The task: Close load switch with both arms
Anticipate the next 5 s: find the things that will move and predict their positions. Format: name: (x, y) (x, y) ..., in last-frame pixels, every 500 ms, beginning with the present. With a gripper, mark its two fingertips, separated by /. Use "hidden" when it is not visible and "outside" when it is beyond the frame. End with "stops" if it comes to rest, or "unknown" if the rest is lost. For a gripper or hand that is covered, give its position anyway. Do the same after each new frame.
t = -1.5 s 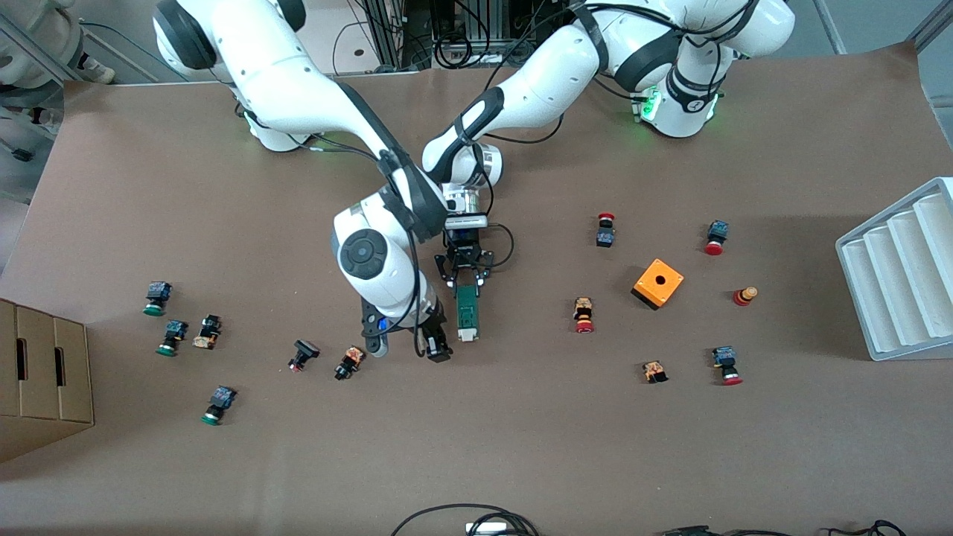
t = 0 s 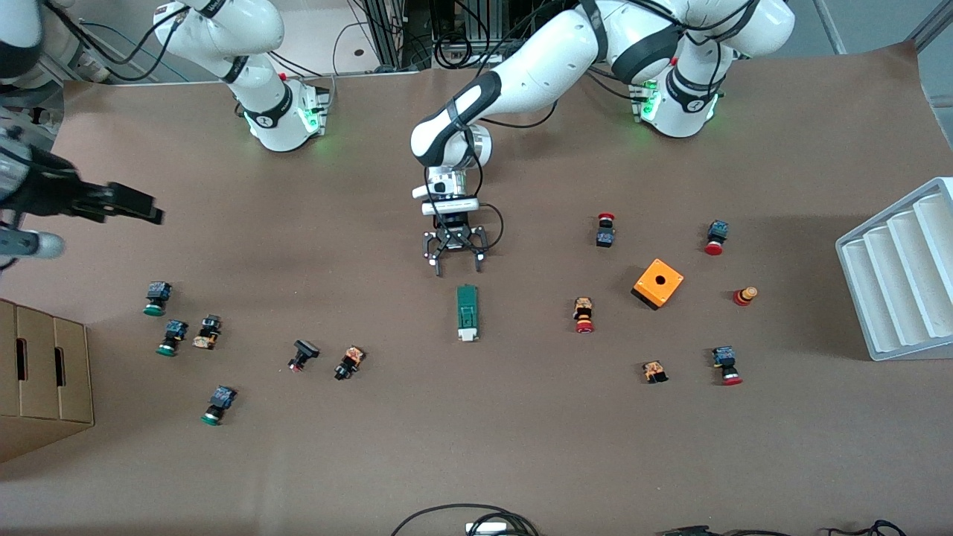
robot's left gripper: (441, 280)/(477, 275) (439, 268)/(477, 260) (439, 253)/(477, 242) (443, 224)/(482, 210) (455, 207)/(496, 192) (468, 209)/(511, 195) (496, 192)/(545, 178) (525, 172)/(581, 163) (577, 155)/(642, 150) (636, 170)/(704, 163) (696, 193)/(762, 179)
robot's right gripper: (101, 210)/(155, 213) (27, 195)/(84, 187) (13, 206)/(74, 197) (12, 213)/(73, 205) stops

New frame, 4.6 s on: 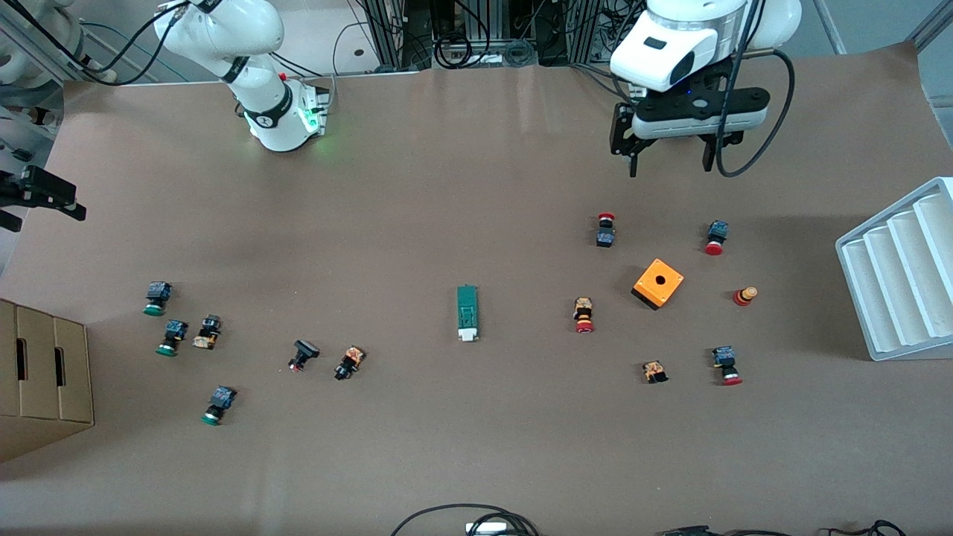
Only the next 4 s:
robot's left gripper: (637, 173)/(705, 167) (725, 197)/(788, 180) (845, 215)/(899, 189) (858, 229)/(911, 205) (867, 231)/(923, 211) (858, 234)/(914, 214) (858, 223)/(909, 204) (858, 222)/(911, 204) (859, 218)/(917, 206)

